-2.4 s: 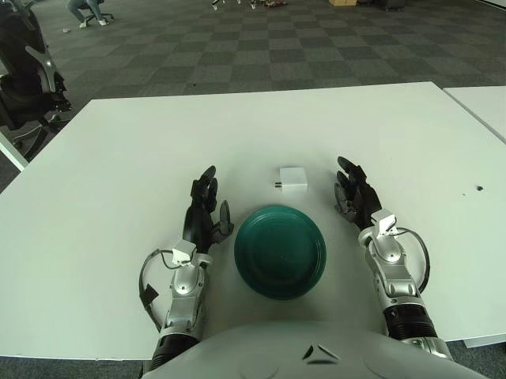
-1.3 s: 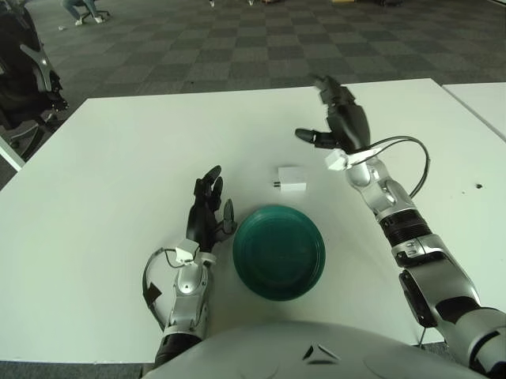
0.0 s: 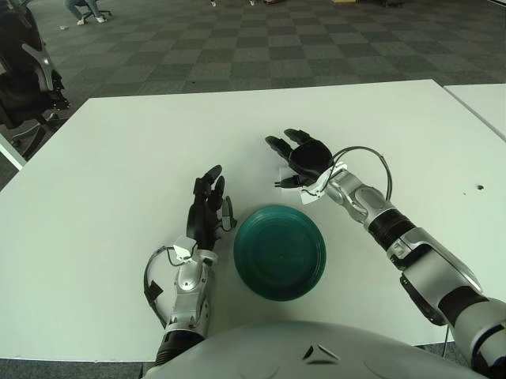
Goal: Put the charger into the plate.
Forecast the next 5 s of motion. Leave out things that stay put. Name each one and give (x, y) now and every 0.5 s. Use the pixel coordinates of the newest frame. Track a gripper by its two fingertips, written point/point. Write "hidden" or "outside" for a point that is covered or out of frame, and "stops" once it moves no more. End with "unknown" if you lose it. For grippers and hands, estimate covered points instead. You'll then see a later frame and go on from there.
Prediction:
white charger: (292, 178) (292, 178) (292, 178) (292, 178) (292, 182) (294, 192) (291, 186) (288, 176) (290, 171) (310, 167) (308, 157)
right gripper: (277, 185)/(266, 139) (283, 181)/(272, 141) (286, 179)/(276, 144) (287, 181)/(277, 149) (291, 195)/(277, 160) (295, 207)/(277, 169) (292, 203)/(276, 165) (285, 192)/(276, 159) (285, 186)/(281, 157) (305, 182)/(300, 154) (308, 174)/(297, 144)

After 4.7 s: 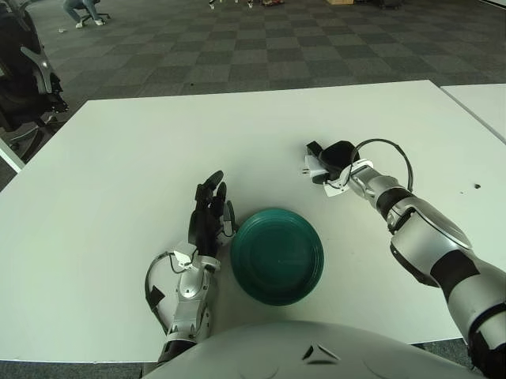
white charger: (318, 165) (303, 151) (289, 136) (277, 190) (282, 237) (282, 253) (275, 248) (268, 244) stops
left gripper: (229, 201)/(221, 172) (226, 201)/(219, 171) (226, 201)/(219, 171) (226, 202)/(219, 172) (225, 204)/(217, 174) (224, 205)/(215, 175) (221, 205)/(213, 175) stops
right gripper: (313, 180)/(308, 152) (302, 169)/(290, 137) (289, 158)/(272, 120) (286, 211)/(257, 178) (299, 255)/(259, 228) (303, 268)/(257, 238) (296, 259)/(248, 225) (290, 249)/(239, 213) (286, 247)/(231, 205) (288, 217)/(248, 165) (309, 190)/(294, 128)

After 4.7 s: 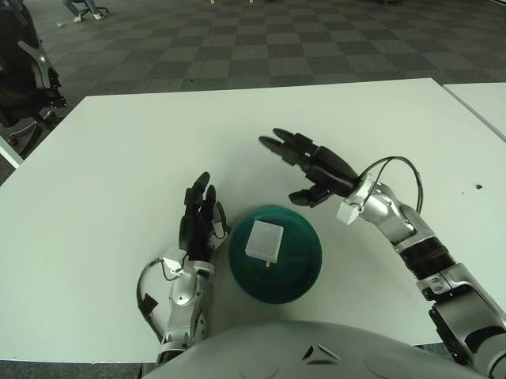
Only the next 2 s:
right gripper: (290, 197)/(260, 139) (321, 185)/(317, 121) (333, 195)/(339, 143) (330, 205)/(337, 159) (325, 196)/(330, 162)

